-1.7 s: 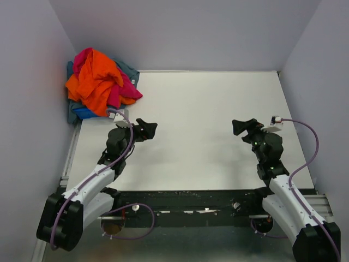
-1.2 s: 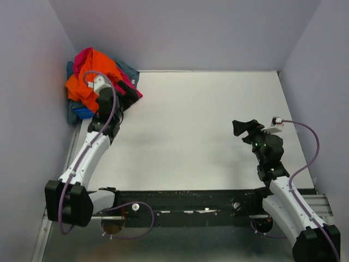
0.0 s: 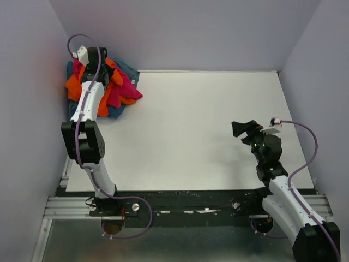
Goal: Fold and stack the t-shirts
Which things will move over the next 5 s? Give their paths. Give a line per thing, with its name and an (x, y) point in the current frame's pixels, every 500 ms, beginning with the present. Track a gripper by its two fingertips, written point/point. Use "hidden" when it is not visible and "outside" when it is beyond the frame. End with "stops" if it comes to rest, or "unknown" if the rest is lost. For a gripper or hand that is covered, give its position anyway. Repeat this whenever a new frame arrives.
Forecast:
orange t-shirt: (97, 81) (95, 80) (124, 103) (141, 117) (139, 117) (139, 117) (139, 117) (139, 118) (139, 122) stops
robot's left gripper: (108, 72)/(108, 72) (92, 51)/(92, 51) (127, 62)/(142, 52) (126, 113)/(138, 106) (122, 126)/(131, 120) (123, 132)/(127, 128) (127, 123)/(127, 123) (137, 107)/(137, 107) (202, 65)/(202, 65) (136, 114)/(153, 112) (144, 123)/(159, 123)

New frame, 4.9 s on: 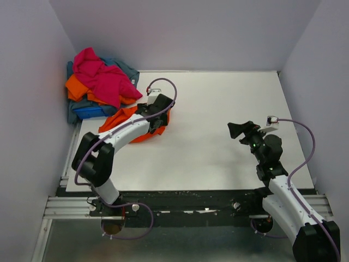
orange t-shirt: (139, 122) (141, 120) (153, 117) (189, 114) (189, 126) (176, 143) (176, 143) (176, 143) (176, 128) (176, 104) (178, 102)
robot's left gripper: (143, 121)/(159, 120) (145, 126)/(145, 126) (148, 111)/(148, 111) (190, 78)/(190, 78) (152, 119)/(152, 119) (149, 117)/(149, 117) (147, 117)/(147, 117) (147, 116)/(147, 116) (143, 96)/(143, 96) (133, 62)/(133, 62) (121, 72)/(121, 72)
robot's right gripper: (230, 123)/(242, 127) (229, 123)/(241, 127) (220, 127)/(231, 128) (224, 123)/(236, 124) (222, 125)/(233, 127) (212, 127)/(222, 129) (212, 132)/(219, 134) (209, 138)/(209, 138) (225, 105)/(225, 105) (243, 93)/(243, 93) (257, 93)/(257, 93)

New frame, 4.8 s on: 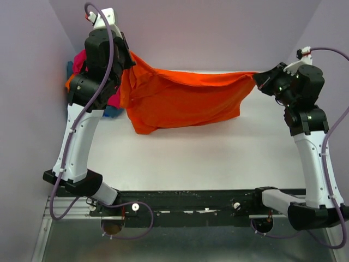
orange t-shirt: (180, 97) (174, 109) (183, 130) (188, 50) (192, 109) (192, 115) stops
robot's left gripper: (126, 50)/(126, 50) (92, 56)/(92, 56) (142, 49)/(142, 49) (121, 16)/(121, 16) (143, 129)/(143, 129) (142, 127)/(155, 124) (130, 131)/(139, 127) (133, 126)/(139, 123) (137, 126)/(137, 126) (135, 127)/(144, 123) (131, 126)/(137, 123)
robot's right gripper: (255, 76)/(255, 76) (271, 100)/(271, 100) (247, 86)/(247, 86) (266, 52)/(266, 52) (240, 134)/(240, 134) (242, 138)/(249, 144) (243, 141)/(250, 147) (244, 145)/(249, 150) (250, 146)/(250, 146) (259, 136)/(266, 144) (254, 138)/(260, 145)

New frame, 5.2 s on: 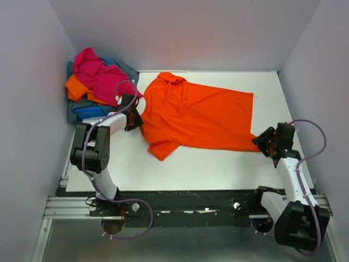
robot's left gripper: (135, 127)/(140, 124) (138, 123)/(138, 123) (130, 115)/(130, 115) (132, 129)/(136, 128) (126, 123)/(131, 120) (127, 127)/(131, 124) (131, 130)/(135, 127) (132, 131)/(136, 129) (134, 131)/(138, 129) (139, 131)/(142, 129) (146, 132)/(150, 131)
robot's right gripper: (253, 140)/(259, 146) (252, 141)/(257, 146) (231, 140)/(236, 143) (180, 152)/(185, 150) (157, 154)/(161, 151) (165, 157)/(168, 155) (167, 157)/(171, 154) (163, 162)/(168, 158) (160, 153)/(160, 153) (172, 124)/(173, 124) (172, 131)/(179, 128)

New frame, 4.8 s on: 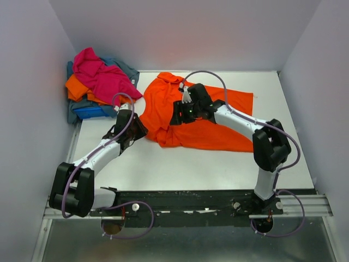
robot's left gripper: (144, 132)/(147, 130) (146, 130)/(150, 128) (138, 127)/(142, 125) (139, 128)/(143, 127) (152, 131)/(156, 130) (154, 125)/(160, 125) (157, 128)/(164, 127) (162, 127)/(169, 126) (160, 130)/(161, 130) (160, 127)/(160, 127) (147, 146)/(147, 146)
robot's right gripper: (170, 124)/(178, 122) (166, 141)/(172, 138) (164, 139)/(172, 136) (171, 143)/(176, 141) (182, 147)/(182, 147) (179, 145)/(180, 145) (185, 143)/(186, 143) (188, 143)/(189, 143) (189, 142)/(189, 142) (194, 143)/(196, 142) (223, 145)/(228, 146)

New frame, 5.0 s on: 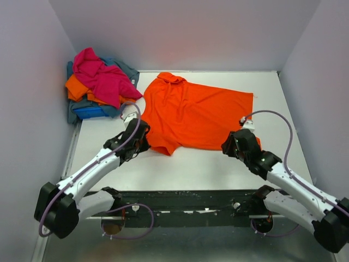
orange t-shirt: (194, 114) (191, 118) (191, 119) (191, 120) (191, 120) (191, 116) (193, 107) (177, 88) (176, 137) (185, 100) (195, 63)
robot's left gripper: (148, 144)/(148, 144) (143, 164)/(143, 164) (141, 156)/(141, 156) (139, 156)/(139, 156) (139, 155)/(139, 155) (138, 148)/(138, 148) (141, 101)/(141, 101) (89, 62)/(89, 62) (89, 11)/(89, 11) (142, 14)/(142, 14) (149, 35)/(149, 35)
robot's right gripper: (222, 145)/(227, 146) (241, 152)/(245, 154) (249, 157)/(253, 164) (254, 161)/(257, 167) (251, 156)/(252, 160) (253, 154)/(253, 154) (258, 121)/(258, 121) (285, 94)/(285, 94) (304, 79)/(304, 79) (268, 54)/(268, 54) (253, 61)/(253, 61)

